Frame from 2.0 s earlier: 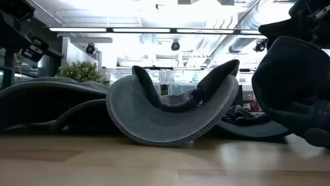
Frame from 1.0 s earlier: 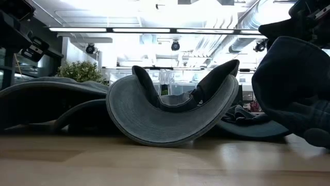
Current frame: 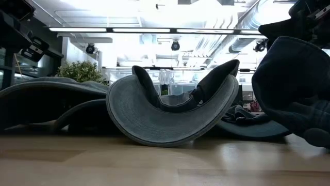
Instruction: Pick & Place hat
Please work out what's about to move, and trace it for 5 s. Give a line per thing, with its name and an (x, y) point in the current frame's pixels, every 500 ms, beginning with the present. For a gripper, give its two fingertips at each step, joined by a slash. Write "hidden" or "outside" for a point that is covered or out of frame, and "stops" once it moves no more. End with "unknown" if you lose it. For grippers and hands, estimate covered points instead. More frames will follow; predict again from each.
robot's right gripper: (259, 30)/(259, 30) (259, 30)/(259, 30) (259, 30)/(259, 30) (259, 30)/(259, 30) (259, 30)/(259, 30) (260, 30)/(260, 30) (256, 32)/(256, 32) (260, 35)/(260, 36) (269, 21)/(268, 21) (274, 30)/(266, 34) (306, 32)/(279, 48)

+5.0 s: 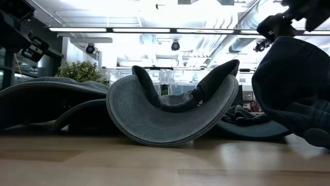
dark blue baseball cap: (299, 93) (299, 93) (298, 95) (294, 110) (294, 108) (295, 107) (295, 106) (295, 106) (300, 103) (304, 101) (309, 99)
blue denim baseball cap: (260, 120) (260, 120) (261, 120) (271, 120) (271, 120) (272, 120) (272, 120) (272, 120) (274, 120) (276, 120) (277, 120)
grey baseball cap: (173, 107) (173, 107) (173, 107) (188, 102) (189, 103) (189, 104) (190, 104) (190, 104) (191, 105) stops
robot's right gripper: (306, 32)/(279, 48) (326, 54)/(285, 60) outside/(295, 66) outside/(300, 88) outside/(311, 92) outside/(305, 92) outside/(308, 104) outside/(310, 111) outside outside outside

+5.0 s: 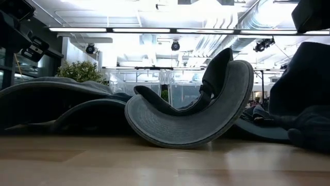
dark blue baseball cap: (309, 99) (309, 85) (302, 15) (256, 15) (236, 28) (214, 33) (200, 44) (187, 57) (189, 68) (189, 76) (190, 82)
robot's right gripper: outside outside outside (251, 5)/(251, 6) (233, 19)/(234, 19) (220, 22)/(220, 22) (205, 39)/(206, 40) (195, 51)/(195, 51) (195, 61)/(196, 62) (195, 63)/(197, 66) (195, 66)/(199, 70)

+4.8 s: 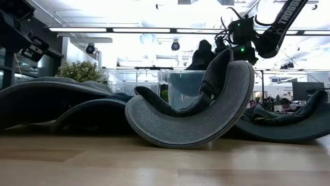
dark blue baseball cap: (190, 80) (190, 84) (190, 88) (190, 91) stops
robot's right gripper: (195, 64)/(199, 67) (195, 67)/(202, 72) (196, 68)/(205, 72) (201, 71)/(210, 75) (199, 67)/(206, 73) (209, 39)/(214, 46) (208, 27)/(212, 33) (201, 33)/(204, 40) (205, 35)/(207, 41) (225, 31)/(222, 39) (256, 25)/(246, 36)

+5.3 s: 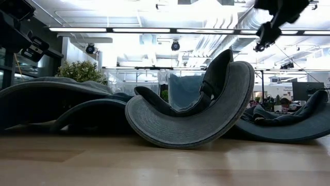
blue denim baseball cap: (278, 120) (278, 120) (278, 120) (278, 120) (278, 120) (278, 120) (278, 120) (279, 119) (281, 115) (269, 96) (261, 56)
grey baseball cap: (193, 107) (193, 107) (193, 107) (193, 107) (193, 107) (193, 107) (193, 107) (193, 108) (195, 109) (209, 115) (215, 118)
robot's right gripper: (271, 30)/(260, 45) (285, 57)/(281, 74) (303, 77)/(308, 92) (301, 88)/(315, 105) (283, 107)/(300, 121) (270, 115)/(286, 129) (268, 115)/(280, 127) (273, 123)/(276, 126) (267, 111)/(267, 111) (267, 76)/(267, 76) (262, 26)/(262, 26)

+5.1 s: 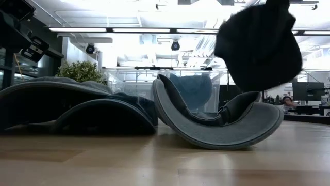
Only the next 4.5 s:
blue denim baseball cap: (259, 48) (230, 25) (201, 30) (190, 41) (190, 52) (189, 63) (189, 74) (189, 83) (190, 87) (191, 89)
robot's right gripper: (261, 15)/(261, 15) outside (200, 6)/(200, 6) (190, 18)/(190, 18) (193, 26)/(193, 26) (190, 27)/(190, 27) (191, 51)/(191, 51) (202, 65)/(202, 65) (201, 76)/(201, 76) (201, 72)/(203, 73)

